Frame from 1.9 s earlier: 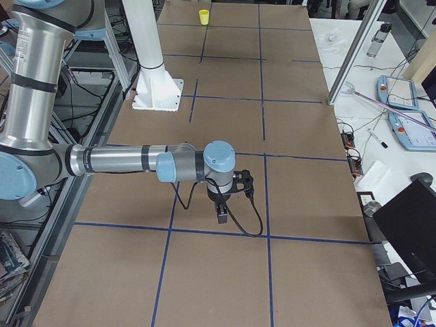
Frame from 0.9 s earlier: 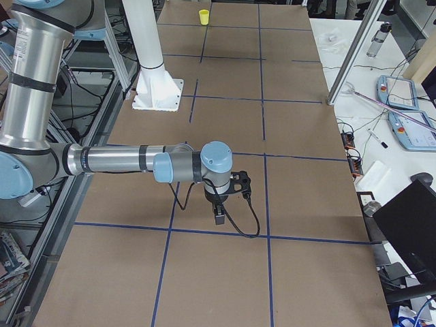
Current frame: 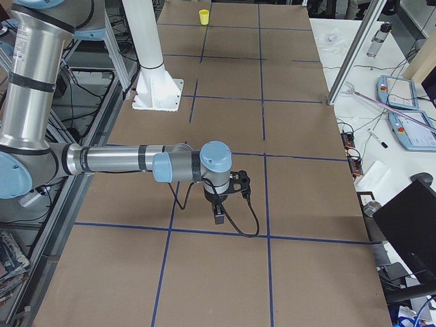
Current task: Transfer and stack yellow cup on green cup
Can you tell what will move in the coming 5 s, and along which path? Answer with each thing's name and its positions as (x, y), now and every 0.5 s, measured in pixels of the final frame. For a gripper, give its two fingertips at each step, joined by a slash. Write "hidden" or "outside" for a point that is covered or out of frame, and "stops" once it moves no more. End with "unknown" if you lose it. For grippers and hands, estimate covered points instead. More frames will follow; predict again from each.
robot's left gripper: outside outside/(235, 1) (234, 6)/(238, 13) (230, 15)/(238, 23) (219, 14)/(228, 22) (204, 15)/(216, 20) (196, 15)/(207, 19) (196, 19)/(206, 22) (195, 20)/(206, 21) (195, 19)/(205, 19) (194, 18)/(204, 18)
robot's right gripper: (215, 197)/(218, 220) (213, 198)/(216, 221) (212, 199)/(215, 221) (211, 201)/(214, 223) (210, 203)/(214, 225) (212, 204)/(216, 226) (211, 206)/(215, 228) stops

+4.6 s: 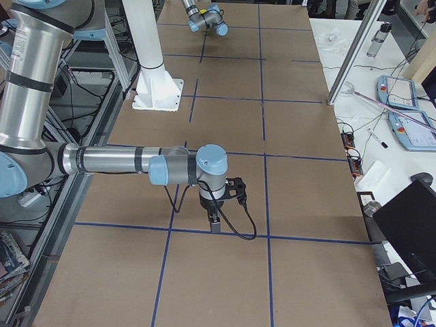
yellow cup: (204, 17) (204, 15) (204, 14) (208, 12) (223, 12) (238, 11) (253, 12) (262, 17) (267, 23) (271, 30) (261, 39)
robot's left gripper: (195, 19)/(205, 19) (194, 18)/(204, 17) (195, 18)/(203, 17) (195, 11)/(203, 11) (209, 6)/(218, 8) (228, 9)/(236, 13) (246, 13)/(252, 18) (259, 17)/(263, 24) (266, 21)/(267, 28) (271, 32)/(268, 39) (264, 44)/(257, 49)
robot's right gripper: (210, 208)/(214, 230) (210, 207)/(214, 229) (210, 207)/(214, 229) (210, 204)/(215, 226) (214, 195)/(219, 217) (216, 180)/(223, 201) (217, 176)/(224, 197) (217, 173)/(225, 193) (218, 167)/(227, 187) (225, 152)/(233, 172) (232, 122)/(241, 141)

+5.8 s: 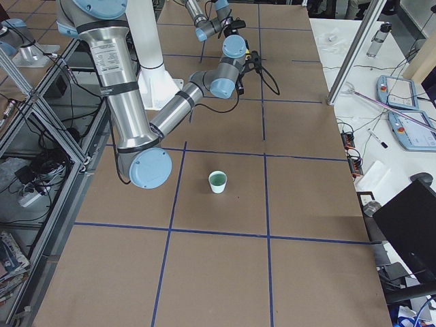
yellow cup: (245, 53) (234, 59) (226, 64) (224, 65) (223, 65) (222, 66) (222, 66) (223, 67) (225, 70) (228, 73) (233, 85)
robot's left gripper: (244, 60)/(235, 63) (236, 64)/(226, 66) (231, 66)/(221, 68) (230, 67)/(219, 69) (229, 68)/(218, 70) (228, 67)/(217, 70) (228, 67)/(217, 70) stops
robot's right gripper: (234, 75)/(239, 92) (231, 58)/(234, 74) (231, 52)/(233, 68) (227, 54)/(229, 70) (223, 58)/(225, 73) (223, 61)/(224, 75) (222, 64)/(223, 75) (222, 68)/(223, 71) (223, 70)/(223, 71) (225, 72)/(225, 73) (234, 86)/(234, 87)

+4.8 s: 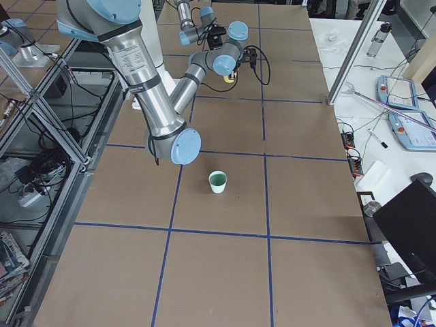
yellow cup: (230, 74) (238, 98) (237, 119) (233, 137) (228, 155) (224, 166) (221, 171) (220, 174) (218, 178) stops
robot's left gripper: (228, 66)/(213, 69) (230, 67)/(215, 71) (231, 67)/(217, 72) (232, 68)/(219, 72) (232, 68)/(219, 72) (232, 67)/(219, 72) (233, 67)/(220, 72) (233, 67)/(220, 72) (233, 67)/(220, 71) (234, 67)/(221, 71) (241, 63)/(230, 68)
robot's right gripper: (230, 78)/(230, 79) (237, 102)/(237, 103) (234, 132)/(234, 132) (228, 154)/(228, 154) (223, 164)/(223, 165) (219, 171)/(218, 171) (217, 174)/(217, 175) (216, 177)/(216, 177) (216, 175)/(214, 179) (220, 165)/(212, 179) (224, 155)/(216, 171)

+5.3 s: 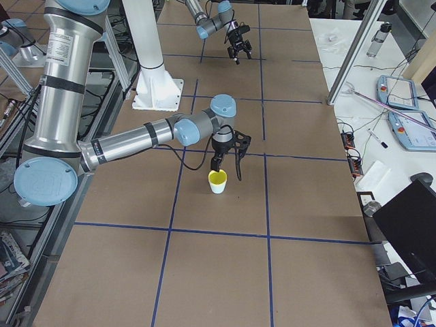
robot's left gripper: (247, 60)/(236, 65) (254, 49)/(246, 56) (256, 34)/(251, 40) (259, 11)/(254, 18) outside outside outside outside stops
robot's right gripper: (225, 154)/(217, 171) (227, 156)/(221, 173) (231, 164)/(227, 183) (232, 174)/(229, 194) (230, 187)/(229, 209) (230, 189)/(228, 211) (230, 187)/(228, 209) (228, 187)/(226, 209) (227, 187)/(226, 209) (226, 186)/(225, 208) (223, 181)/(221, 202)

